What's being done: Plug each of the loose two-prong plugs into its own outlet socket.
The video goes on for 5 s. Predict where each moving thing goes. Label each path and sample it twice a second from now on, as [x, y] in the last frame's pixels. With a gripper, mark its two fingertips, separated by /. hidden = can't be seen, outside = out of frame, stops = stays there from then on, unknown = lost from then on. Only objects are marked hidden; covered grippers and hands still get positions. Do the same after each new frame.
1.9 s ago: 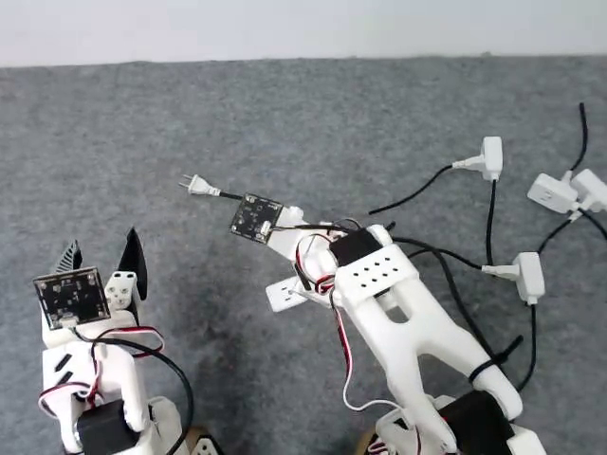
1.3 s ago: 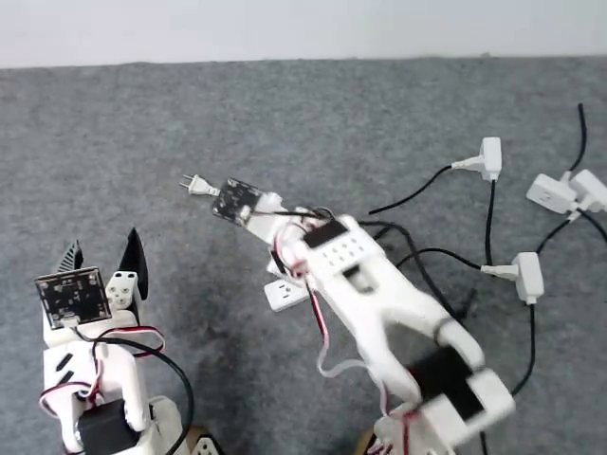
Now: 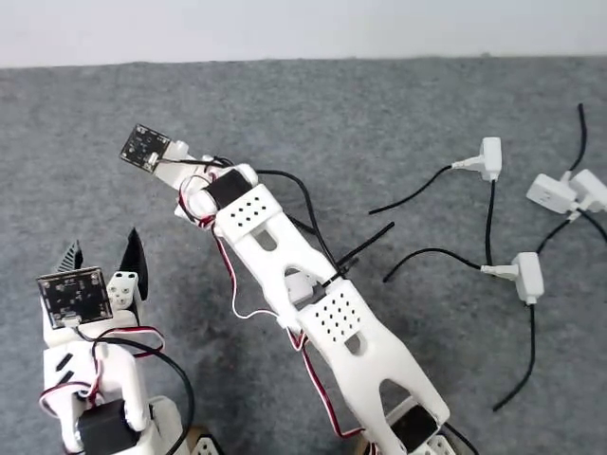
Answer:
left gripper: [77, 239]/[134, 226] [77, 240]/[134, 227] [78, 238]/[139, 227] [94, 221]/[158, 216] [129, 190]/[182, 201] [162, 166]/[193, 199] [199, 170]/[212, 211] [197, 175]/[201, 214] [194, 178]/[196, 217] [198, 179]/[196, 218] [202, 180]/[197, 217]
right gripper: [185, 200]/[207, 173] [184, 205]/[207, 176] [184, 198]/[208, 168] [213, 173]/[245, 141] [287, 194]/[329, 150] [352, 276]/[397, 216] [362, 334]/[397, 279] [354, 337]/[385, 281] stops

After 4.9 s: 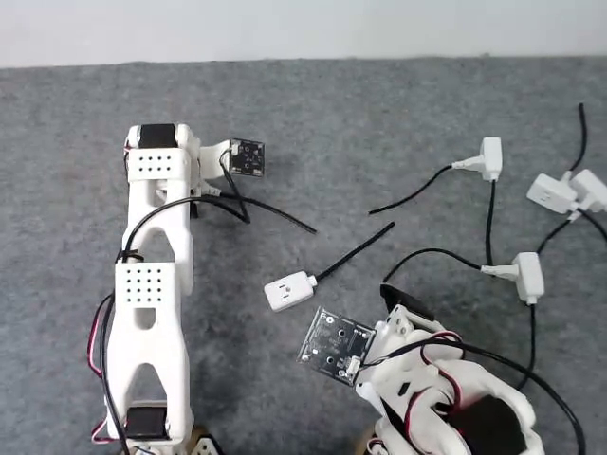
white two-prong plug with black cord: [242, 201] [244, 200] [242, 201] [240, 203] [238, 210] [238, 210] [240, 209] [243, 204] [248, 193] [251, 169] [264, 185]
left gripper: [202, 179]/[197, 218] [202, 181]/[198, 212] [203, 182]/[199, 211] [204, 184]/[202, 210] [211, 189]/[211, 207] [211, 189]/[210, 207] [211, 191]/[210, 207] [213, 192]/[212, 207] [219, 184]/[220, 199] [223, 162]/[226, 178] [236, 177]/[238, 194]

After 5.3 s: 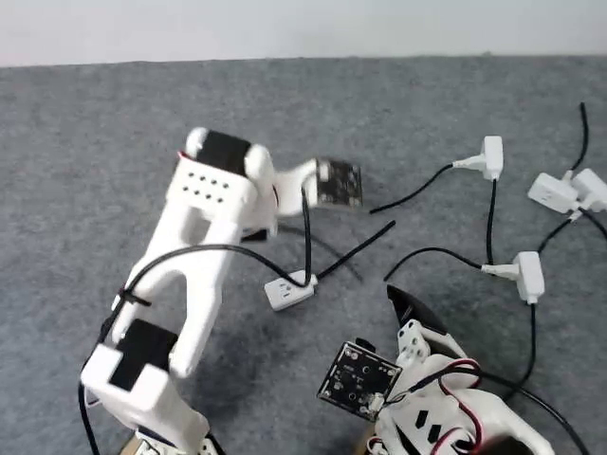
white two-prong plug with black cord: [287, 235] [276, 300] [275, 313] [275, 313] [275, 313] [275, 313] [275, 313] [275, 313] [275, 313] [274, 311] [272, 305]
left gripper: [261, 222]/[260, 238] [259, 292]/[258, 308] [265, 293]/[263, 323] [233, 201]/[240, 237] [161, 162]/[197, 191] [132, 163]/[192, 167] [126, 227]/[183, 231] [109, 239]/[165, 238] [94, 243]/[150, 236] stops
right gripper: [356, 338]/[387, 284] [356, 338]/[387, 284] [356, 338]/[387, 284] [357, 331]/[389, 277] [356, 294]/[393, 246] [322, 278]/[356, 241] [266, 313]/[288, 281] [256, 331]/[273, 300] [252, 329]/[268, 299] [249, 322]/[267, 292] [243, 313]/[260, 284]

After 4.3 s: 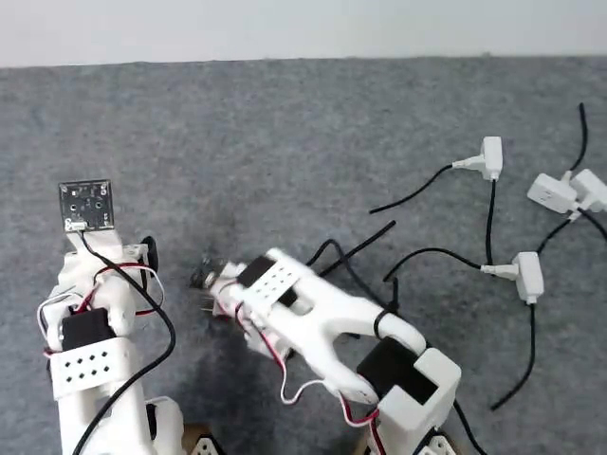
white two-prong plug with black cord: [275, 313] [273, 307] [271, 301] [268, 296] [270, 296] [270, 296] hidden hidden hidden hidden [334, 246]
left gripper: [95, 244]/[151, 237] [96, 244]/[151, 238] [97, 245]/[152, 238] [98, 246]/[153, 239] [89, 245]/[143, 237] [49, 250]/[101, 235] [3, 260]/[52, 236] [0, 261]/[48, 236] [36, 247]/[86, 232] [80, 230]/[133, 228] [125, 213]/[180, 223]
right gripper: [252, 326]/[269, 296] [245, 317]/[263, 288] [238, 308]/[256, 279] [231, 299]/[249, 271] [231, 307]/[243, 280] [227, 310]/[232, 282] [220, 314]/[223, 286] [218, 310]/[220, 288] [233, 294]/[235, 273] [253, 274]/[255, 255] [273, 255]/[276, 236]

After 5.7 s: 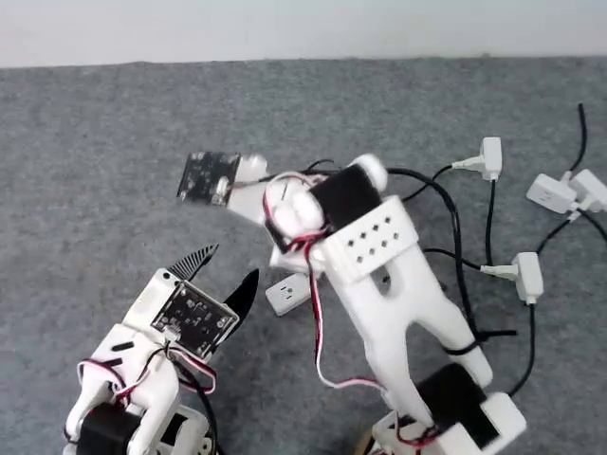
left gripper: [218, 244]/[258, 268] [218, 244]/[258, 267] [221, 249]/[259, 273] [216, 253]/[255, 277] [213, 254]/[253, 276] [220, 257]/[261, 277] [249, 274]/[289, 302] [249, 273]/[289, 303] [259, 268]/[296, 302] [259, 268]/[295, 303] [248, 262]/[284, 290]
right gripper: [282, 260]/[286, 238] [273, 283]/[279, 262] [268, 289]/[273, 267] [270, 293]/[275, 271] [273, 298]/[278, 276] [273, 301]/[277, 280] [279, 306]/[284, 284] [283, 325]/[288, 303] [285, 330]/[291, 308] [282, 335]/[288, 311] [282, 341]/[289, 307]

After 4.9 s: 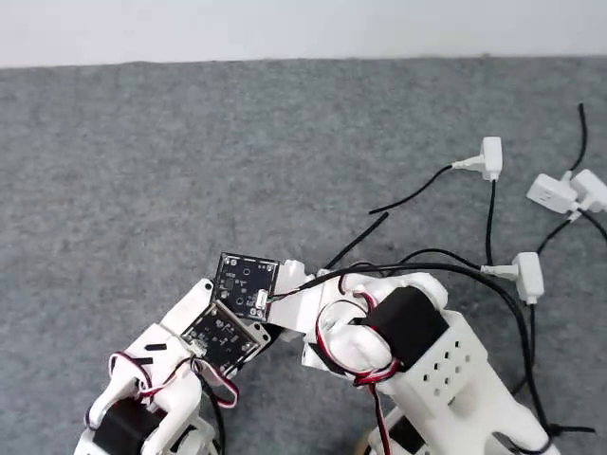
white two-prong plug with black cord: hidden [268, 324] [234, 326] [249, 311] [248, 303] [248, 298] [249, 298] [251, 300] [252, 300] [252, 300] [263, 303]
left gripper: [263, 270]/[297, 303] [205, 235]/[244, 247] [201, 233]/[241, 243] [199, 231]/[239, 241] [177, 224]/[218, 230] [131, 223]/[171, 221] [75, 225]/[117, 215] [57, 234]/[93, 221] [31, 260]/[51, 241] [5, 287]/[8, 261] [0, 292]/[0, 265]
right gripper: [284, 338]/[290, 307] [278, 348]/[285, 306] [283, 342]/[290, 300] [276, 344]/[283, 304] [273, 347]/[283, 309] [262, 350]/[273, 315] [245, 358]/[254, 325] [247, 363]/[244, 332] [253, 358]/[239, 333] [260, 354]/[233, 334] [263, 349]/[240, 334]

